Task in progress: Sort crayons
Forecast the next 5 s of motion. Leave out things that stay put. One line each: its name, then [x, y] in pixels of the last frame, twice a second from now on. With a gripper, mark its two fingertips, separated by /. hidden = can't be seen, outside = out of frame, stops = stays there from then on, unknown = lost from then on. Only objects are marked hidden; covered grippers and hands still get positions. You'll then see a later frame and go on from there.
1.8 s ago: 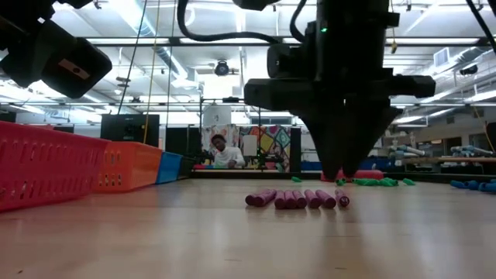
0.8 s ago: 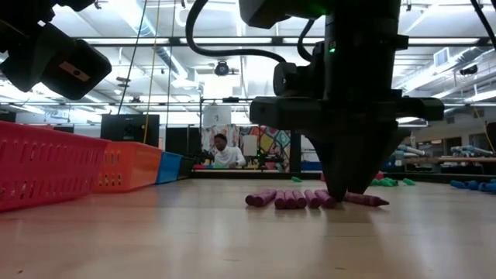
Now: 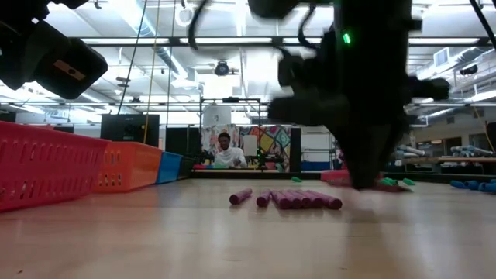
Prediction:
purple crayon: [369, 186] [265, 104] [144, 4] hidden hidden hidden hidden [129, 82] [190, 91] [181, 94] [174, 112]
robot's left gripper: [14, 83]/outside [49, 47]/outside [81, 3]/outside outside outside outside outside [127, 55]/[117, 50] [184, 75]/[185, 76] [178, 83]/[180, 84] [167, 114]/[169, 115]
robot's right gripper: [363, 189]/[366, 187] [262, 105]/[266, 105] outside outside outside outside outside [212, 65]/[229, 67] [273, 106]/[280, 96] [294, 113]/[297, 106] [273, 146]/[275, 142]

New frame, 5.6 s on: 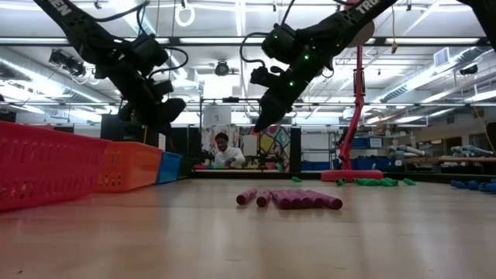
robot's left gripper: [169, 134]/[171, 134] [172, 145]/[175, 145] [169, 153]/[172, 154] [168, 154]/[172, 155] [168, 147]/[178, 149] [188, 124]/[195, 126] [199, 122]/[203, 124] [201, 114]/[202, 115] [209, 45]/[207, 39] outside outside
robot's right gripper: [254, 129]/[255, 128] [253, 129]/[254, 127] [252, 128]/[253, 127] [252, 128]/[253, 127] [252, 128]/[253, 127] [261, 136]/[264, 136] [254, 134]/[259, 135] [269, 124]/[278, 128] [283, 141]/[296, 146] [238, 146]/[253, 149] [265, 157]/[282, 159]

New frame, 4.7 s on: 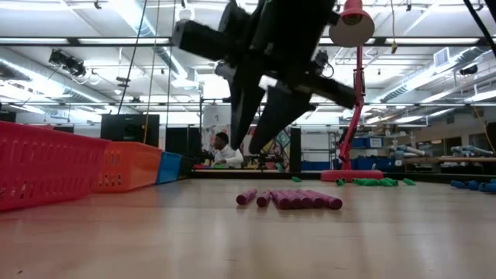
purple crayon: [323, 199] [323, 199] [323, 199] [307, 193] [299, 191] [297, 176] [290, 153] [243, 105] [197, 58] [169, 32] [161, 30]
robot's left gripper: outside outside outside outside outside outside outside [171, 26]/[161, 17] [175, 31]/[157, 20] [167, 20]/[140, 8] [161, 3]/outside
robot's right gripper: [236, 147]/[252, 150] [306, 168]/[323, 168] [331, 178]/[348, 178] [336, 211]/[353, 208] [336, 212]/[352, 208] [341, 210]/[345, 209] [309, 173]/[314, 172] [259, 95]/[263, 95] [199, 76]/[203, 75] [177, 56]/[182, 56] [170, 52]/[176, 52]

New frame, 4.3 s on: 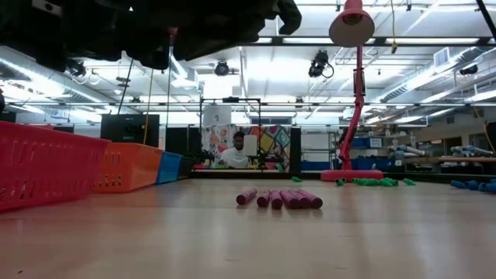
purple crayon: [172, 33] [165, 31] [157, 29] [164, 47] [191, 94] [193, 119] [170, 134] hidden hidden hidden hidden
robot's left gripper: [169, 30]/[145, 19] [163, 9]/outside outside [162, 15]/[155, 10] [199, 70]/[197, 67] [200, 112]/[201, 110] [170, 122]/[172, 122] [165, 154]/[168, 153] [164, 158]/[170, 157] [192, 107]/[196, 106] [222, 31]/[220, 25]
robot's right gripper: [182, 57]/[186, 57] [174, 53]/[179, 53] [158, 58]/[166, 59] [147, 61]/[164, 63] [221, 105]/[245, 104] [253, 128]/[274, 122] [247, 127]/[269, 121] [235, 124]/[257, 120] [235, 126]/[258, 122] [241, 128]/[262, 122] [260, 143]/[283, 143]

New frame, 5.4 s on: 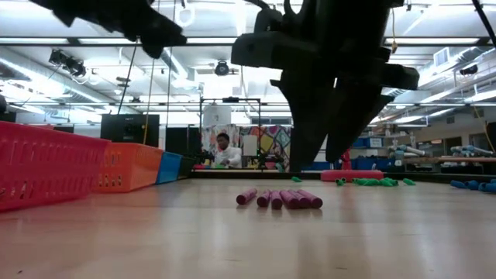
purple crayon: [308, 198] [308, 198] [320, 199] [331, 199] [320, 182] [297, 157] [250, 80] hidden hidden hidden hidden
purple crayon: [263, 198] [263, 198] [261, 198] [259, 198] [254, 198] stops
robot's left gripper: [187, 41]/[181, 32] [159, 61]/[149, 50] [141, 70]/[127, 59] [138, 72]/[123, 62] [139, 69]/[122, 64] [145, 59]/[129, 53] [151, 56]/[134, 46] [166, 60]/[146, 49] [150, 13]/outside outside outside
robot's right gripper: [305, 164]/[329, 160] [303, 182]/[326, 177] [313, 203]/[336, 197] [332, 209]/[339, 207] [323, 198]/[326, 197] [294, 160]/[296, 160] [248, 81]/[251, 81] outside/[164, 1] outside outside outside

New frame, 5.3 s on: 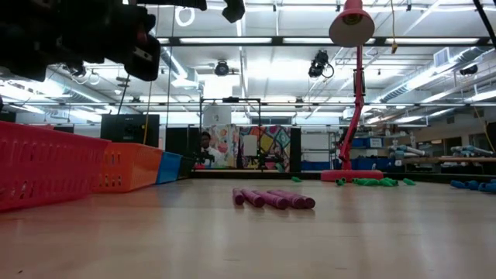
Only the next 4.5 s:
purple crayon: [140, 22] [160, 54] [169, 82] [168, 109] [165, 135] [162, 140] hidden hidden hidden hidden
robot's left gripper: [151, 19]/[145, 15] [174, 68]/[171, 64] [180, 97]/[180, 94] [171, 121]/[173, 119] [167, 151]/[169, 150] [159, 162]/[161, 161] [156, 162]/[162, 161] [168, 136]/[174, 134] [191, 124]/[193, 120] [199, 103]/[193, 96]
robot's right gripper: outside outside [186, 71]/[206, 77] [170, 80]/[192, 86] [152, 67]/[174, 79] [150, 67]/[172, 79] [150, 67]/[172, 79] [201, 130]/[222, 137] [270, 148]/[290, 150] [298, 158]/[319, 159]

